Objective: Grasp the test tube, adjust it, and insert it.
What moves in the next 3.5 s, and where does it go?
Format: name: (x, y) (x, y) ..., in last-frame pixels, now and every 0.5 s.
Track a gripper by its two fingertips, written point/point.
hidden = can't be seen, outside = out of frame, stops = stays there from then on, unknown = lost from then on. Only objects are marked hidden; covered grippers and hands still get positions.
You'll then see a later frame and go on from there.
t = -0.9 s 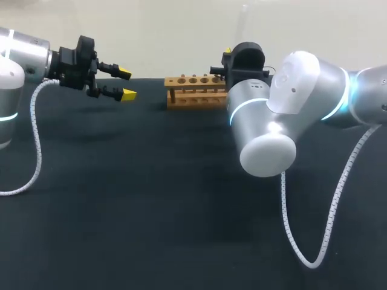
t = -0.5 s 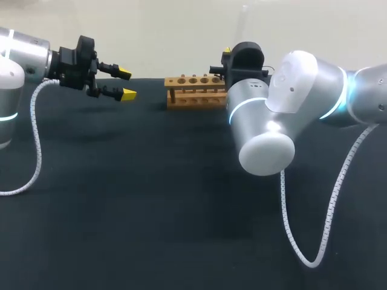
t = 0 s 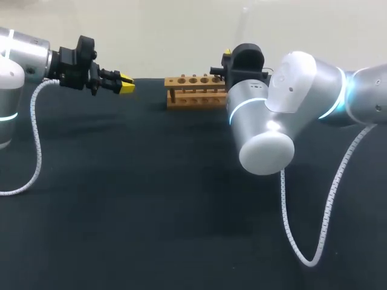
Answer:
clear test tube: (239, 42) (238, 48) (235, 52) (234, 55) (231, 56) (227, 60) (227, 67) (227, 70)
robot's right gripper: (229, 54)/(237, 55) (228, 59)/(235, 60) (226, 65)/(233, 66) (224, 69)/(232, 69) (222, 68)/(234, 68) (218, 65)/(231, 66) (224, 65)/(232, 66) (220, 66)/(235, 67)

